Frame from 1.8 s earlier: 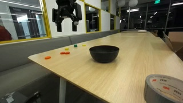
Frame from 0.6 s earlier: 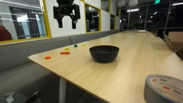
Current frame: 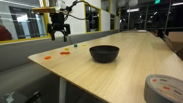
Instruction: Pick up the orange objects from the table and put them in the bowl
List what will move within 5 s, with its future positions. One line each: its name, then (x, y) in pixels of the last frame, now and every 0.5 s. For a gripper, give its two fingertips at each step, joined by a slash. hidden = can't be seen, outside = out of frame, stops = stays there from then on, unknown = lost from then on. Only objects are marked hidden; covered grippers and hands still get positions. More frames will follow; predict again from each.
orange disc: (48, 58) (48, 58) (48, 58) (48, 58) (48, 58) (48, 58) (48, 58) (48, 58) (53, 54) (66, 43) (84, 34)
gripper: (65, 42)/(54, 41) (59, 49)/(48, 48) (56, 49)/(46, 48) (56, 55)/(46, 54) (57, 56)/(47, 56) (56, 57)/(46, 56) (54, 58)/(45, 57) (52, 57)/(48, 57) (54, 56)/(51, 56) (71, 42)/(67, 42) (89, 32)/(85, 32)

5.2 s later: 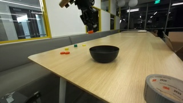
orange disc: (91, 32) (97, 38) (100, 53) hidden hidden hidden hidden hidden hidden hidden hidden
gripper: (95, 32)/(91, 32) (103, 38)/(98, 37) (108, 42)/(101, 40) (102, 41)/(93, 39) (79, 42)/(71, 41) (63, 49)/(53, 49) (63, 49)/(50, 50) (72, 45)/(60, 47) (76, 46)/(67, 49) (72, 49)/(63, 52) (70, 49)/(62, 52)

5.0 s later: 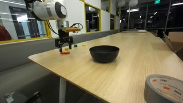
red-orange disc: (67, 53) (67, 53) (67, 53) (67, 53) (67, 53) (68, 53) (69, 50) (72, 42) (82, 36) (94, 36) (100, 39)
gripper: (70, 49)/(62, 52) (70, 51)/(62, 54) (70, 53)/(62, 56) (71, 52)/(63, 55) (71, 52)/(63, 55) (71, 52)/(65, 55) (70, 52)/(66, 53) (73, 43)/(69, 44) (84, 35)/(80, 37) (98, 35)/(93, 37) (104, 39)/(98, 40)

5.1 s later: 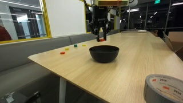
red-orange disc: (102, 40) (108, 53) stops
gripper: (105, 41)/(99, 42) (109, 42)/(98, 44) (100, 39)/(88, 42) (80, 41)/(69, 43) (71, 47)/(60, 50) (71, 50)/(61, 52) (70, 50)/(60, 52) (69, 51)/(58, 53) (69, 51)/(59, 53) (70, 52)/(60, 55) (68, 52)/(58, 55)

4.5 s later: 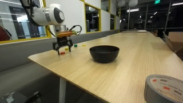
red-orange disc: (63, 53) (63, 53) (63, 53) (63, 53) (64, 52) (70, 45) (86, 35) (99, 33) (104, 35) hidden hidden
gripper: (70, 52)/(60, 55) (68, 52)/(58, 55) (68, 51)/(58, 54) (67, 51)/(59, 54) (66, 52)/(61, 54) (72, 46)/(67, 47) (89, 33)/(84, 35) (105, 33)/(98, 34) (108, 38)/(101, 39) (108, 45)/(102, 46) (112, 47)/(99, 47)

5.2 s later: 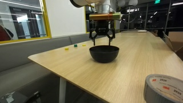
black bowl: (104, 53) (104, 53) (104, 53) (106, 54) (110, 55) (112, 56) stops
gripper: (109, 46)/(95, 46) (98, 44)/(86, 44) (93, 46)/(81, 45) (94, 49)/(81, 47) (97, 50)/(84, 49) (100, 50)/(88, 48) (104, 47)/(92, 46) (108, 49)/(95, 49) (110, 50)/(98, 50) (112, 50)/(100, 50) (111, 52)/(100, 51)

